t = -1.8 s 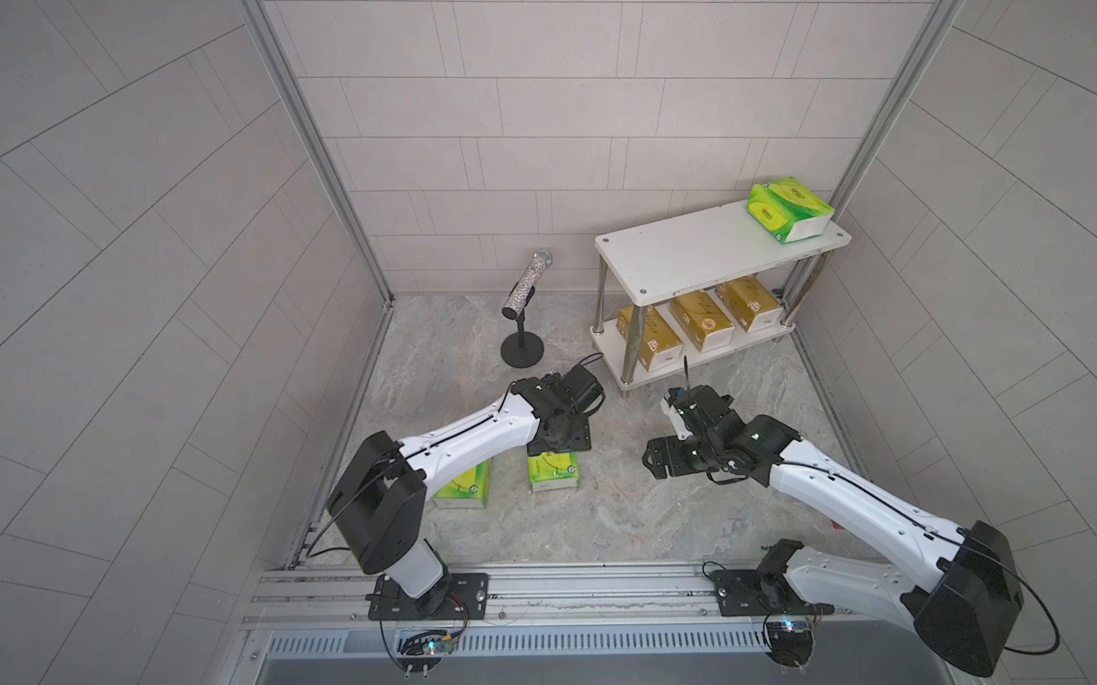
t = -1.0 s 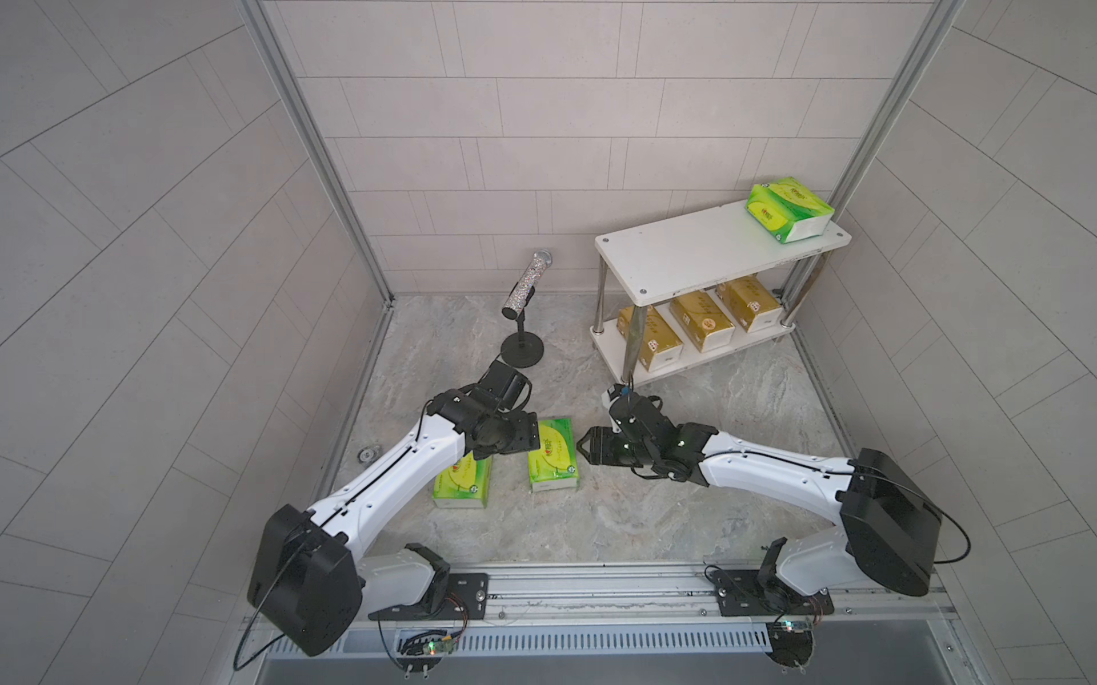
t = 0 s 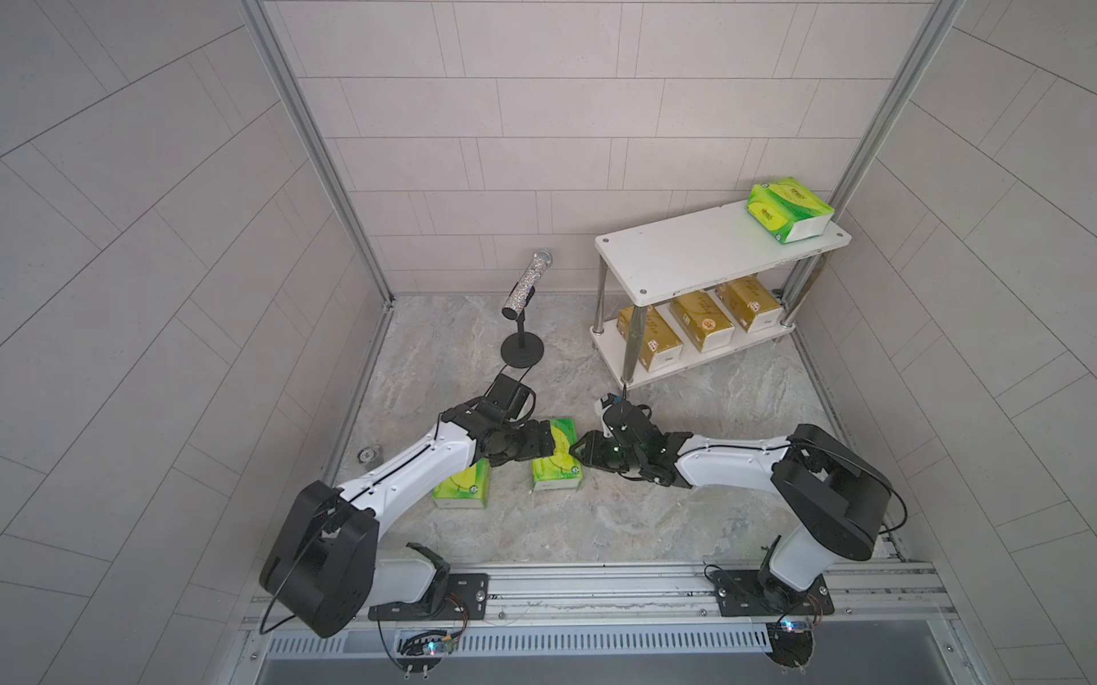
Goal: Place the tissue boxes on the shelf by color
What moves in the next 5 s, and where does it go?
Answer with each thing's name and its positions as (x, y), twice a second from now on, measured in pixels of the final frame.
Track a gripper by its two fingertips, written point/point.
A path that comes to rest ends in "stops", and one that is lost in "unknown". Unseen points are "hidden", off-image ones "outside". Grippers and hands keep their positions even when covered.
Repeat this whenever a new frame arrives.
green and yellow tissue pack: (555, 454) (560, 451) (560, 450) (556, 442) (547, 427) (546, 430) (542, 428) (542, 428) (542, 428) (543, 428) (561, 340)
left gripper: (554, 454)/(550, 423) (563, 452)/(558, 423) (569, 444)/(559, 421) (559, 432)/(546, 410) (543, 414)/(527, 394) (539, 412)/(521, 392) (533, 409)/(518, 389) (535, 409)/(519, 389) (540, 408)/(521, 384) (509, 356)/(492, 329) (482, 386)/(468, 357)
right gripper: (578, 462)/(571, 445) (586, 459)/(579, 444) (586, 459)/(579, 444) (596, 474)/(581, 453) (598, 501)/(574, 465) (560, 507)/(572, 439) (544, 494)/(557, 432) (540, 474)/(555, 421) (540, 468)/(550, 423) (548, 462)/(560, 425) (574, 380)/(588, 342)

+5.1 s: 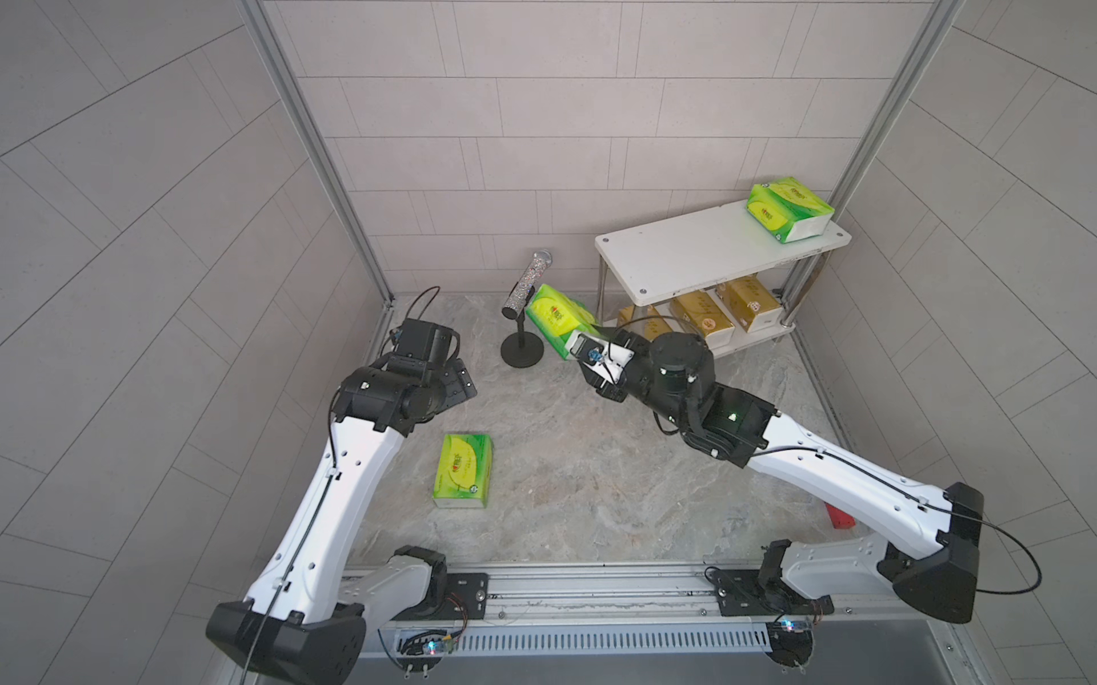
green and yellow tissue pack: (564, 322) (617, 228) (651, 231) (648, 240) (646, 246) (647, 250) (650, 250) (650, 250) (650, 250) (649, 250) (658, 246)
left gripper: (477, 392)/(463, 363) (483, 411)/(475, 380) (495, 414)/(488, 384) (497, 413)/(490, 382) (499, 411)/(491, 380) (499, 411)/(492, 378) (500, 409)/(492, 377) (502, 409)/(493, 377) (509, 410)/(502, 377) (520, 411)/(515, 378) (524, 411)/(519, 379)
right gripper: (579, 363)/(593, 325) (629, 279)/(650, 240) (658, 274)/(680, 235) (655, 283)/(679, 235) (654, 289)/(680, 237) (658, 295)/(686, 242) (665, 306)/(693, 252) (668, 303)/(697, 266) (648, 282)/(684, 273) (618, 269)/(659, 260) (634, 263)/(670, 251)

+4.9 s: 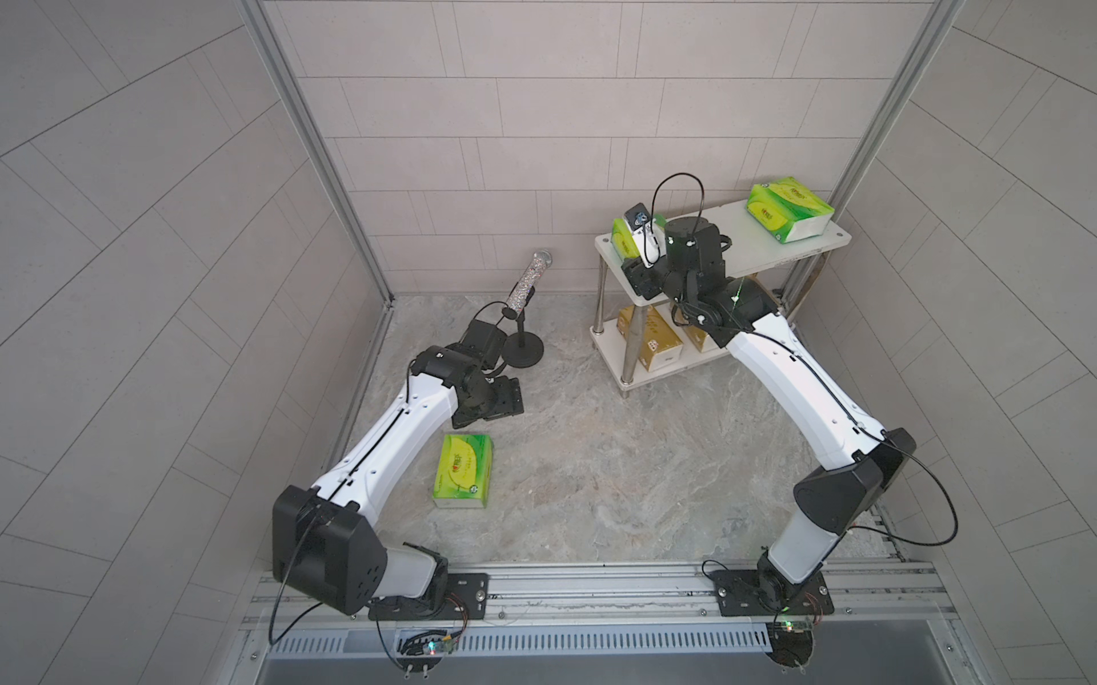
green and yellow tissue pack: (648, 248) (698, 238) (718, 235) (723, 232) (724, 231) stops
right gripper: (622, 265)/(660, 253) (680, 253)/(711, 243) (706, 245)/(740, 236) (712, 240)/(746, 233) (714, 238)/(748, 231) (715, 236)/(749, 229) (715, 233)/(749, 228) (715, 233)/(749, 228) (710, 234)/(747, 229) (710, 236)/(745, 228) (730, 242)/(744, 219)

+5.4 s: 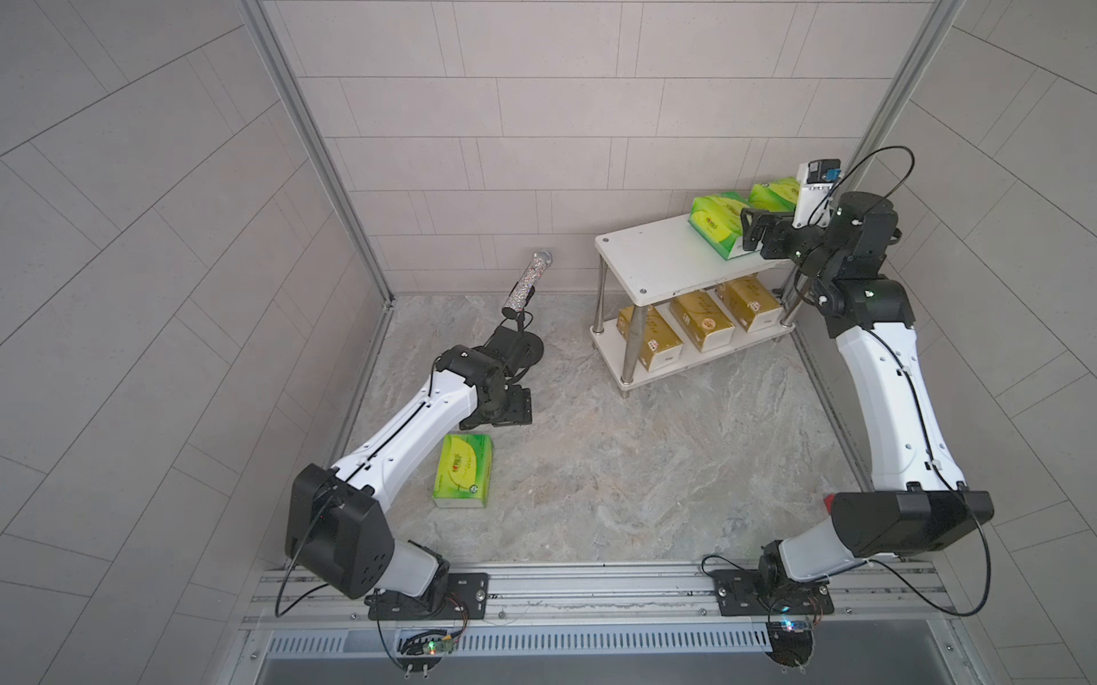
green and yellow tissue pack: (463, 469) (472, 467) (481, 466) (497, 463) (533, 457) (533, 457) (536, 457) (540, 458) (543, 459) (545, 458) (550, 452)
left gripper: (531, 423)/(530, 390) (531, 438)/(531, 408) (530, 454)/(532, 425) (544, 459)/(546, 431) (584, 433)/(582, 403) (523, 439)/(514, 411) (533, 434)/(521, 410) (535, 428)/(523, 405) (541, 426)/(532, 402) (546, 434)/(542, 405) (550, 441)/(543, 414)
right gripper: (746, 247)/(742, 212) (726, 322)/(720, 291) (706, 398)/(697, 369) (691, 459)/(679, 432) (685, 465)/(671, 436) (651, 486)/(627, 455) (622, 499)/(603, 466) (580, 514)/(585, 467) (556, 525)/(573, 469) (559, 514)/(576, 456) (558, 513)/(574, 458)

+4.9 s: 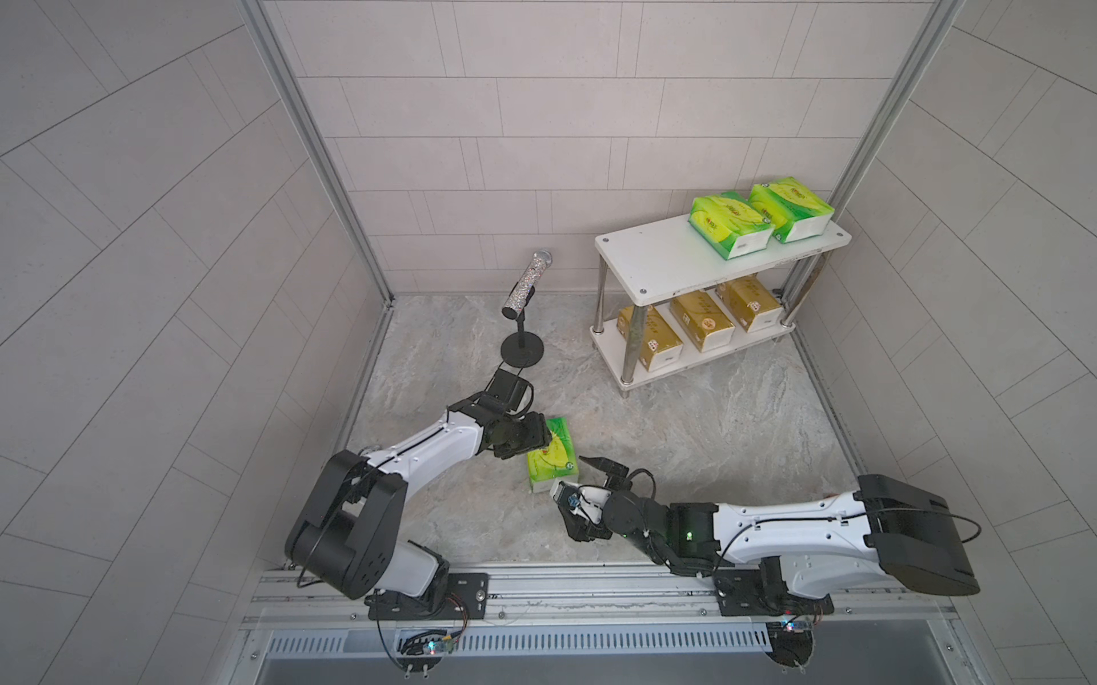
green and yellow tissue pack: (550, 452) (550, 452) (550, 452) (553, 449) (558, 441) (561, 417) (585, 319) (610, 251) (633, 249) (655, 247) (655, 247)
left gripper: (550, 442)/(543, 414) (550, 436)/(542, 411) (550, 434)/(542, 409) (551, 434)/(542, 407) (541, 415)/(531, 388) (509, 398)/(499, 371) (499, 407)/(489, 381) stops
right gripper: (560, 514)/(578, 457) (549, 512)/(562, 460) (540, 503)/(549, 459) (542, 489)/(548, 453) (549, 479)/(555, 449) (558, 457)/(565, 424) (585, 367)/(595, 328) (611, 303)/(626, 259) (630, 295)/(654, 247) (650, 286)/(682, 235) (651, 235)/(691, 241)

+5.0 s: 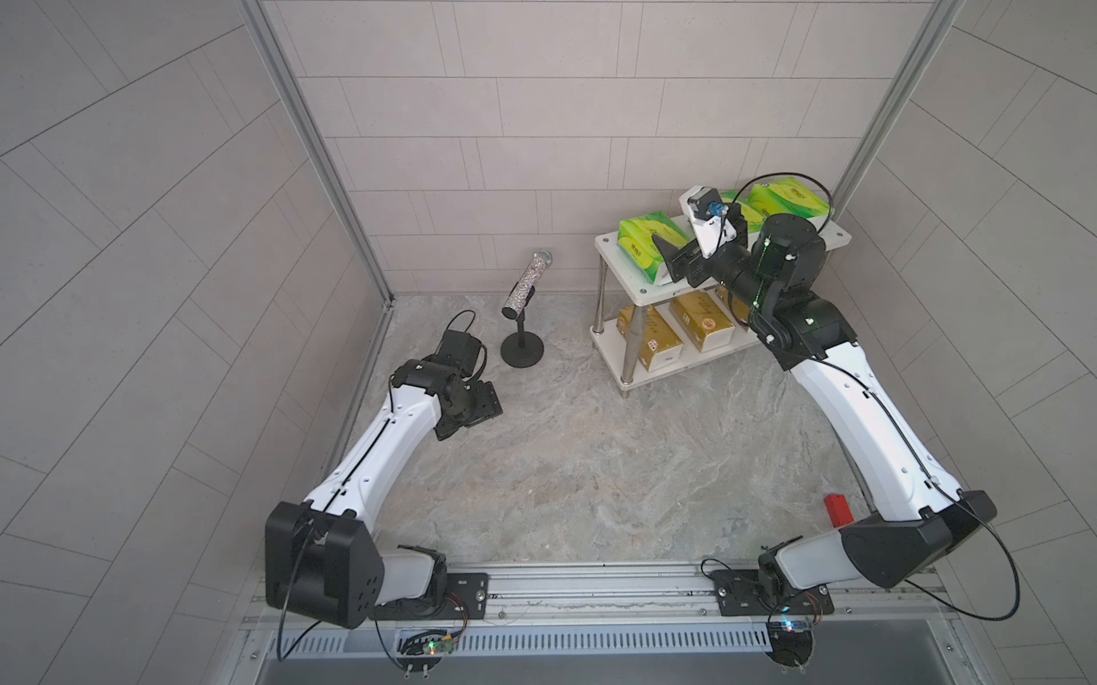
right gripper: (651, 235)/(691, 241) (648, 265)/(684, 260) (649, 265)/(685, 260) (648, 266)/(683, 259) (646, 265)/(678, 255) (651, 264)/(685, 254) (652, 266)/(687, 255) (657, 259)/(688, 253) (687, 259)/(704, 246) (724, 268)/(722, 236) (704, 253)/(698, 224)

